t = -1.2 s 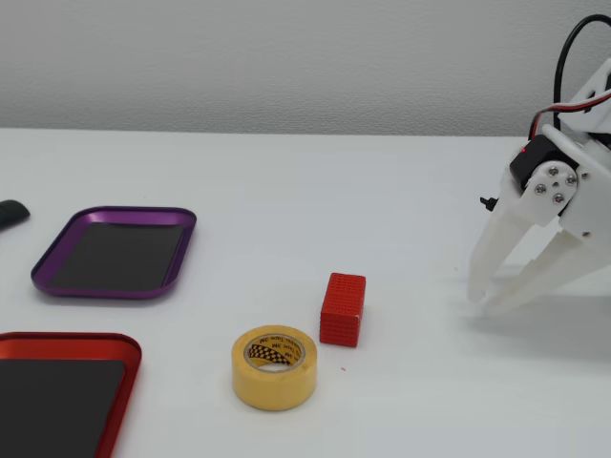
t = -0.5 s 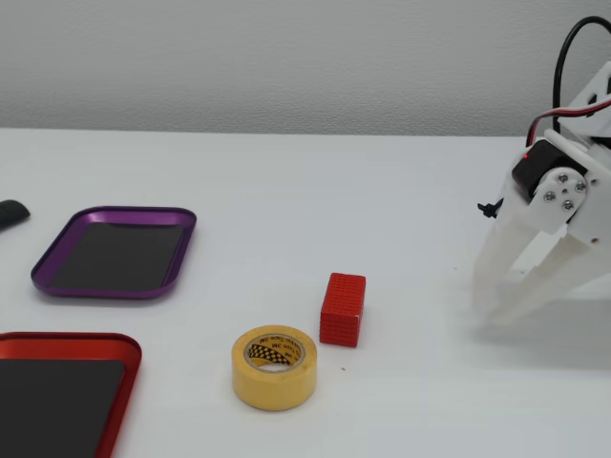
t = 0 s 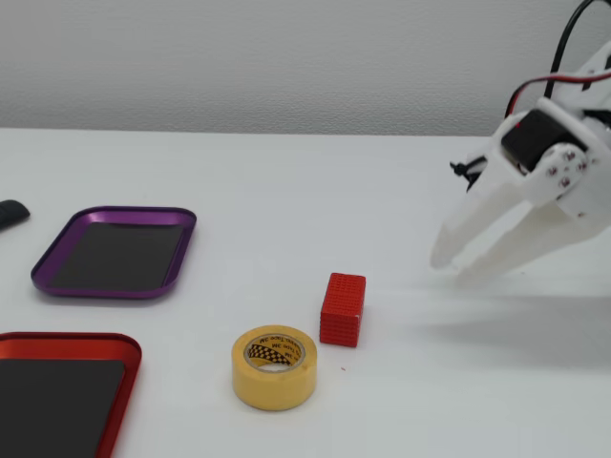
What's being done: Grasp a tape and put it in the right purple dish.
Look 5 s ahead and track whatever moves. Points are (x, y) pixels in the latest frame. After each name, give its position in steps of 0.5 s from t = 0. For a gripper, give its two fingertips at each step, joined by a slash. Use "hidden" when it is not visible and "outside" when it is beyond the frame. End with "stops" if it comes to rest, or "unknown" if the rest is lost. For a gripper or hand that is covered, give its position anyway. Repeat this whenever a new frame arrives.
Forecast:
yellow tape roll: (274, 367) (274, 367) (274, 367) (274, 367) (277, 376) (307, 317) (281, 73) (227, 88) (167, 146) (124, 211) (100, 238)
white robot gripper: (436, 265)/(458, 284) (364, 267)/(424, 275) (317, 302)/(394, 305) (287, 359)/(366, 359) (279, 378)/(352, 382) (322, 320)/(346, 328) (291, 82)/(310, 118) (236, 95)/(250, 129) (179, 155)/(190, 177) (166, 176)/(181, 192) (156, 158)/(192, 181)

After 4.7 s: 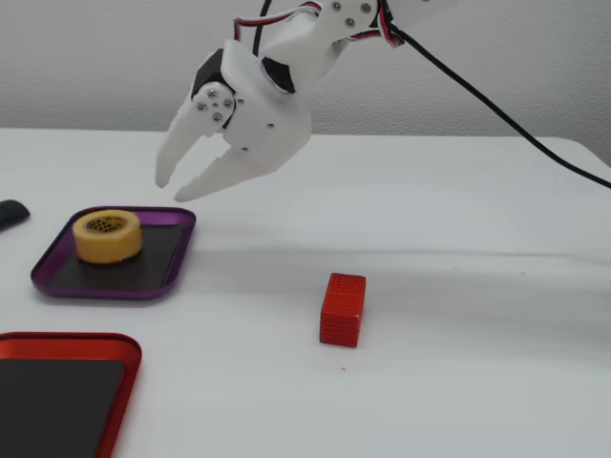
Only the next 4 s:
white robot gripper: (160, 184)/(178, 198) (192, 136)/(235, 164) (378, 67)/(429, 107) (432, 152)/(481, 195) (452, 265)/(477, 290) (475, 290)/(485, 304) stops

